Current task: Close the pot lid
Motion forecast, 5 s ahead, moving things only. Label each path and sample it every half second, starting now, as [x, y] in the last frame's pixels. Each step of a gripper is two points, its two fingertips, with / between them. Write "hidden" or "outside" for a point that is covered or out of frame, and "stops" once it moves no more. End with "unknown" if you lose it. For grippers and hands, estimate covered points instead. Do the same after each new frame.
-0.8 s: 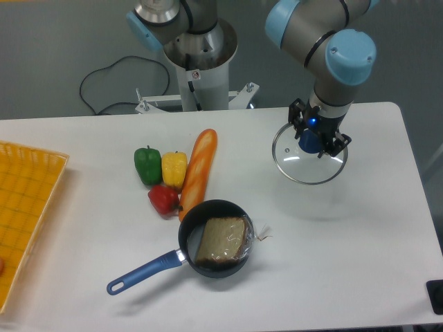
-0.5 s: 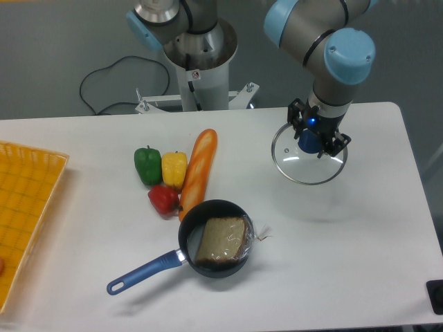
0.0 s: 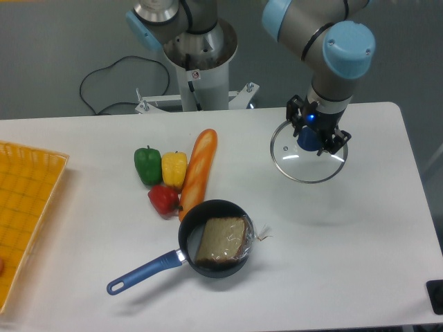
glass lid with blue knob: [309, 151] [291, 158] [269, 165] [251, 176] [242, 185] [245, 194] [250, 202] [246, 210] [239, 218] [232, 226] [228, 229]
gripper: [319, 150]/[301, 136] [300, 157]/[281, 144] [276, 164]/[256, 152] [256, 171]/[235, 160] [248, 185]/[227, 175] [251, 194]/[229, 185] [259, 203]/[237, 194] [248, 211]/[226, 204] [240, 218]/[219, 211] [236, 225]/[215, 219] [230, 229]/[210, 223]

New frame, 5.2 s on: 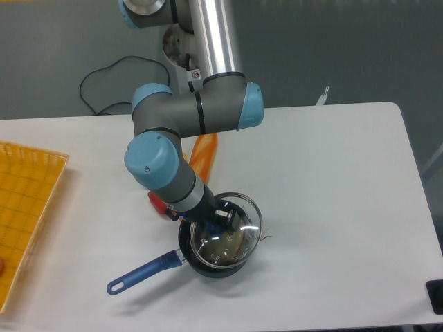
gripper: [230, 229]/[209, 224] [226, 233]/[206, 227] [226, 233]/[206, 228] [222, 234]/[203, 228] [224, 235]/[198, 227] [227, 235]/[193, 224] [226, 229]/[191, 220] [236, 223]/[198, 214] [260, 204]/[223, 189] [277, 186]/[241, 168] [283, 174]/[252, 149]

